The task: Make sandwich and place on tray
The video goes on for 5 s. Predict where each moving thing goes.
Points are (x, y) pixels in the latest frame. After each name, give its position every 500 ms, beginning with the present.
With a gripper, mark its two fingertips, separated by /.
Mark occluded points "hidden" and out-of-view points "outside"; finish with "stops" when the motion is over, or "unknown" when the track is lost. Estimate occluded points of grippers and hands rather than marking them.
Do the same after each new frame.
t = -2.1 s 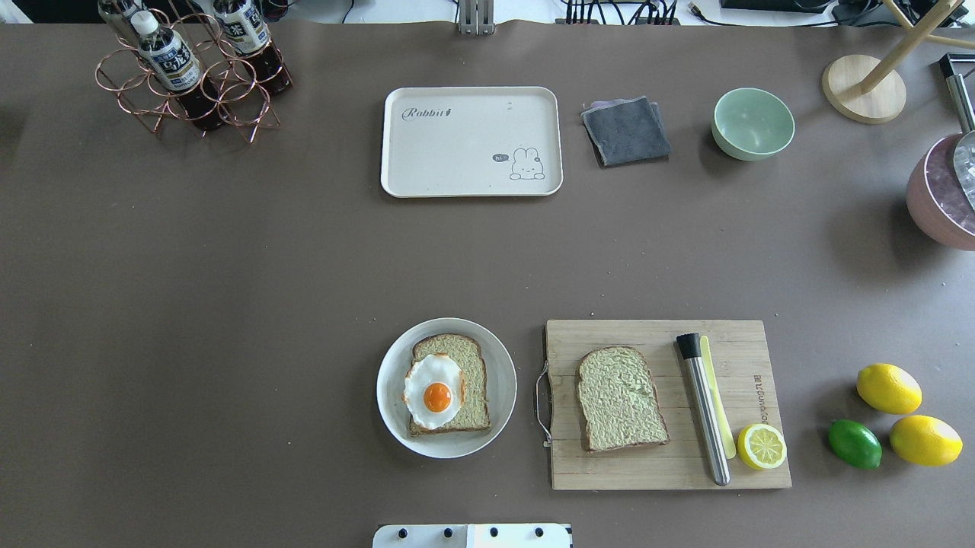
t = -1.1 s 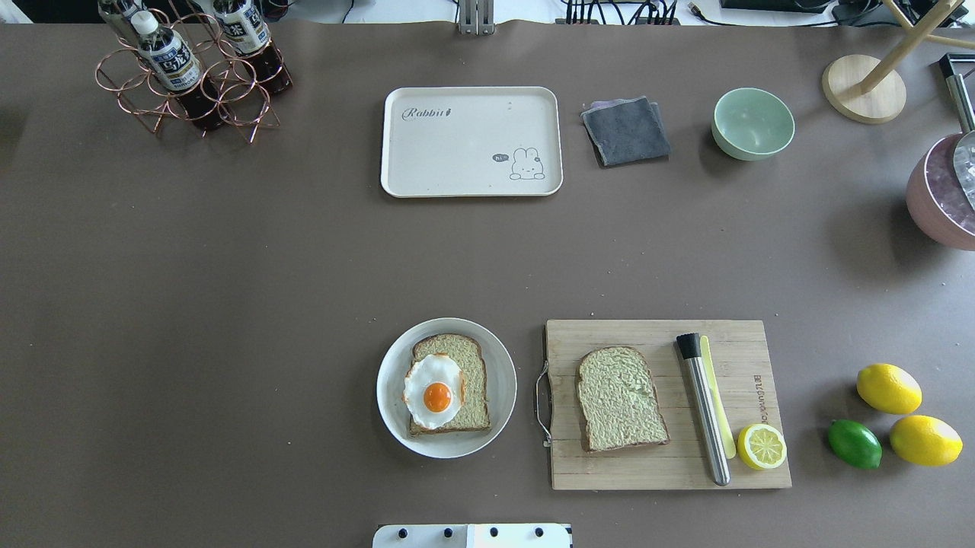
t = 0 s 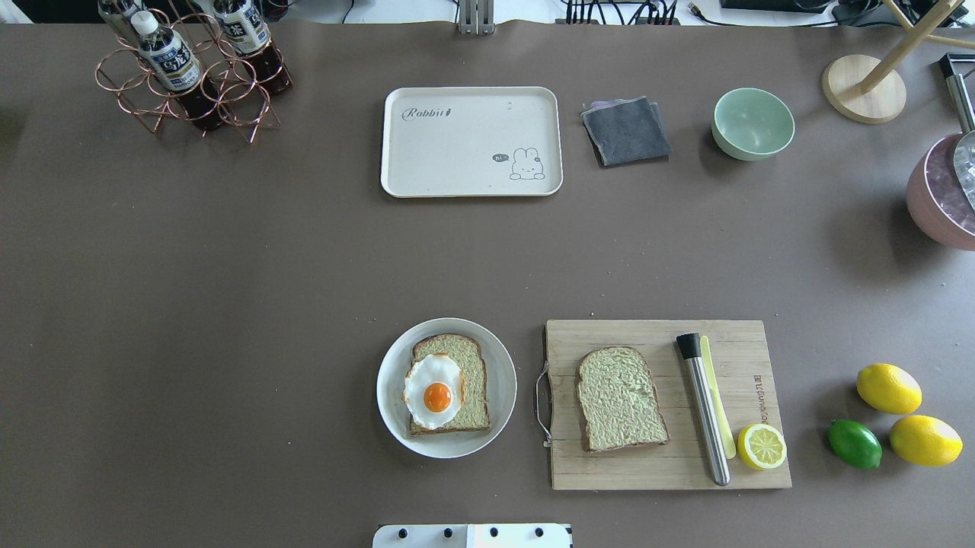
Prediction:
robot's left gripper: outside outside outside outside outside outside outside outside outside outside (29, 139)/(80, 136)
robot's right gripper: outside outside outside outside outside outside outside outside outside outside (912, 163)/(964, 169)

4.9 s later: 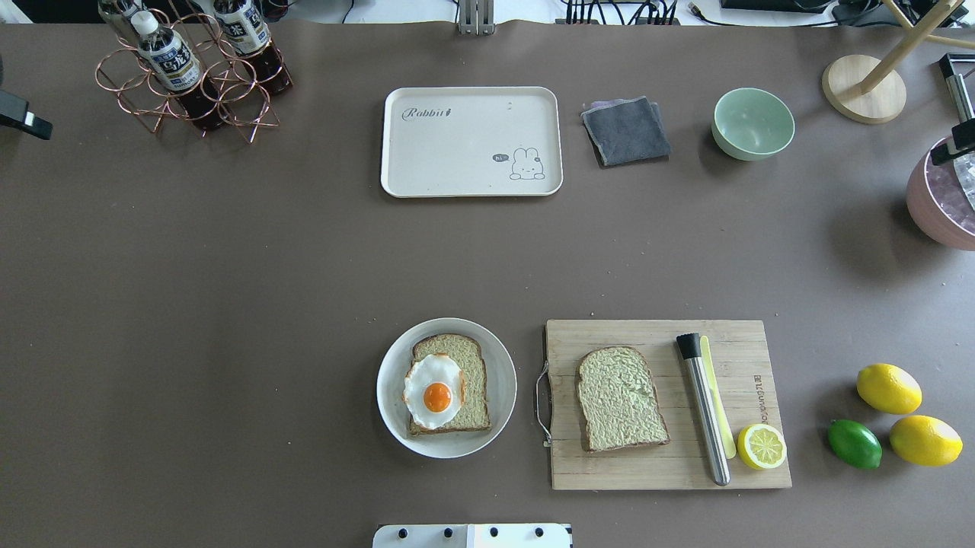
plain bread slice: (620, 399) (620, 399) (620, 399) (620, 399) (620, 399) (620, 399) (620, 399) (620, 399) (624, 398) (613, 388) (556, 373)
robot's left gripper: outside/(45, 134) (91, 149)/(142, 140) (124, 162)/(176, 152) stops
robot's right gripper: (936, 161)/outside (846, 184)/(898, 192) (710, 235)/(765, 244) (641, 303)/(697, 308) (622, 355)/(667, 357) (630, 380)/(670, 380) (631, 391)/(661, 391) (636, 394)/(656, 394) (643, 392)/(647, 392) (637, 383)/(642, 383) (587, 368)/(591, 368)

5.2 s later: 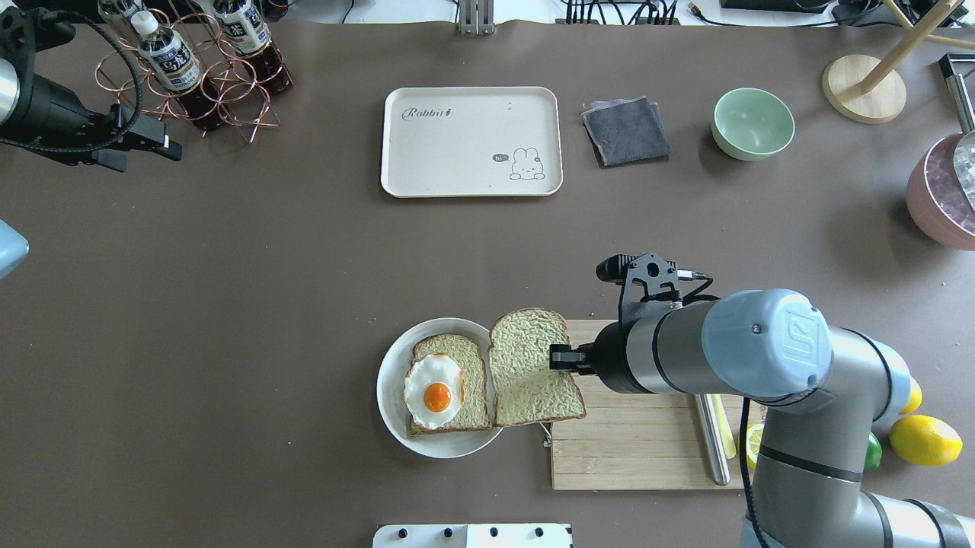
plain bread slice: (535, 368) (484, 376) (456, 374) (445, 369) stops
robot's left gripper: (126, 165)/(178, 155) (125, 167)/(177, 157) (124, 168)/(176, 158) (132, 174)/(184, 165) (135, 174)/(186, 165) (156, 174)/(207, 164) (231, 210)/(282, 198) (294, 267)/(344, 255) (346, 324)/(381, 318) (365, 358)/(394, 353) (374, 376)/(395, 374)
robot's right gripper: (564, 363)/(567, 364) (510, 370)/(513, 370) (477, 365)/(480, 365) (471, 362)/(474, 362) (467, 361)/(479, 361) (450, 345)/(502, 350) (485, 294)/(545, 305) (542, 259)/(601, 274) (583, 235)/(642, 248) (593, 230)/(652, 243) (597, 231)/(656, 244)

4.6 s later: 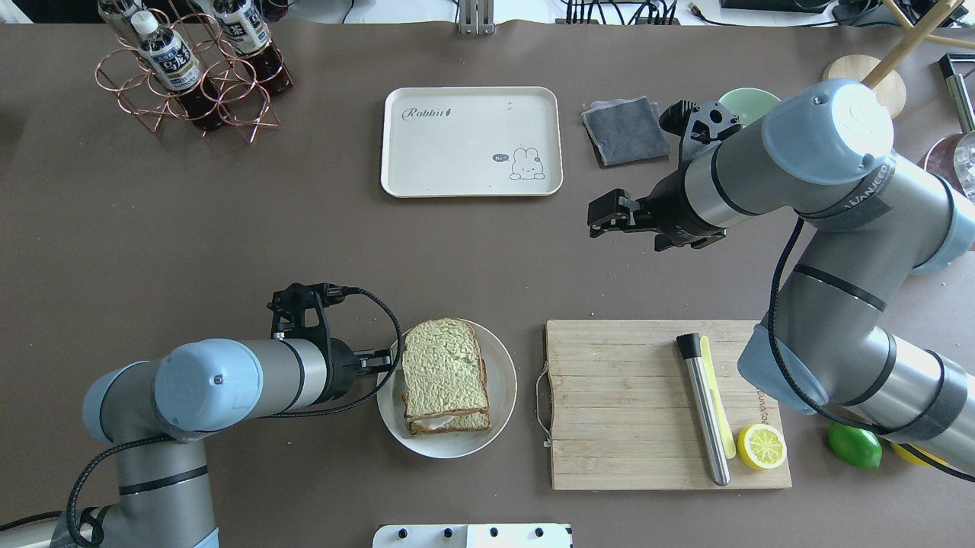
plain bread slice: (443, 370) (443, 370) (443, 370) (441, 350) (438, 314) (435, 278) (450, 220) (469, 158) (476, 120) (467, 117) (465, 121)
round white plate: (446, 387) (446, 387) (446, 387) (444, 367) (441, 332) (438, 296) (455, 237) (476, 173) (484, 133) (473, 130) (469, 134)
plain bread slice: (449, 385) (449, 385) (449, 385) (447, 366) (444, 332) (441, 298) (457, 240) (477, 178) (484, 139) (475, 136) (472, 139)
fried egg: (434, 391) (434, 391) (434, 391) (432, 371) (429, 337) (426, 302) (444, 244) (467, 180) (475, 141) (465, 138) (462, 141)
robot's left gripper: (367, 361)/(395, 357) (375, 376)/(394, 374) (377, 381)/(393, 379) (381, 384)/(391, 383) (390, 378)/(392, 378) (370, 313)/(372, 313) (395, 229)/(396, 228) (434, 185)/(436, 184) (426, 160)/(427, 160) (421, 159)/(422, 158) (416, 161)/(421, 157)

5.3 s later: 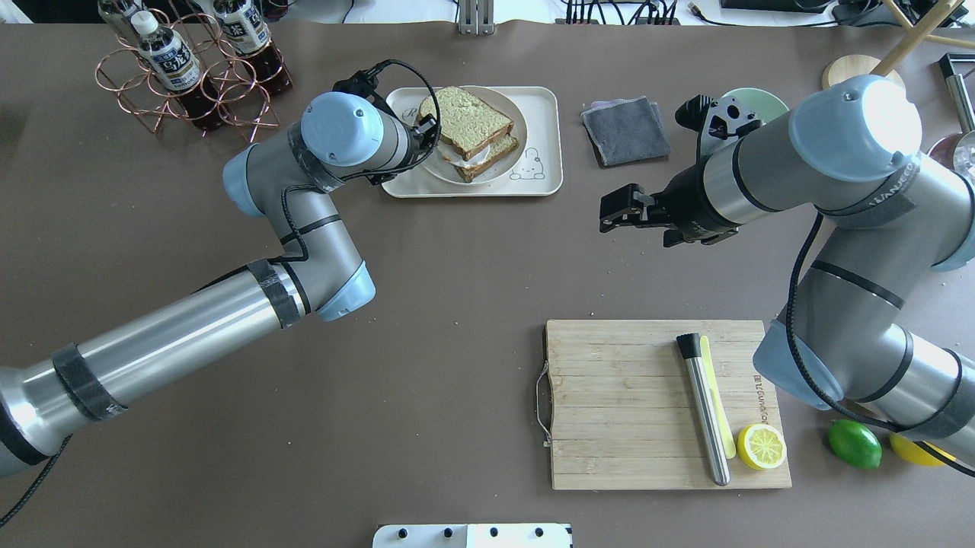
robot's left gripper: (409, 163)/(426, 150) (390, 164)/(415, 146) (314, 184)/(360, 157) (212, 189)/(267, 174) (19, 134)/(85, 136) outside outside outside outside outside outside
robot's right gripper: (604, 226)/(662, 239) (602, 225)/(660, 238) (610, 216)/(668, 230) (689, 203)/(748, 211) (823, 194)/(889, 189) outside outside outside outside stops

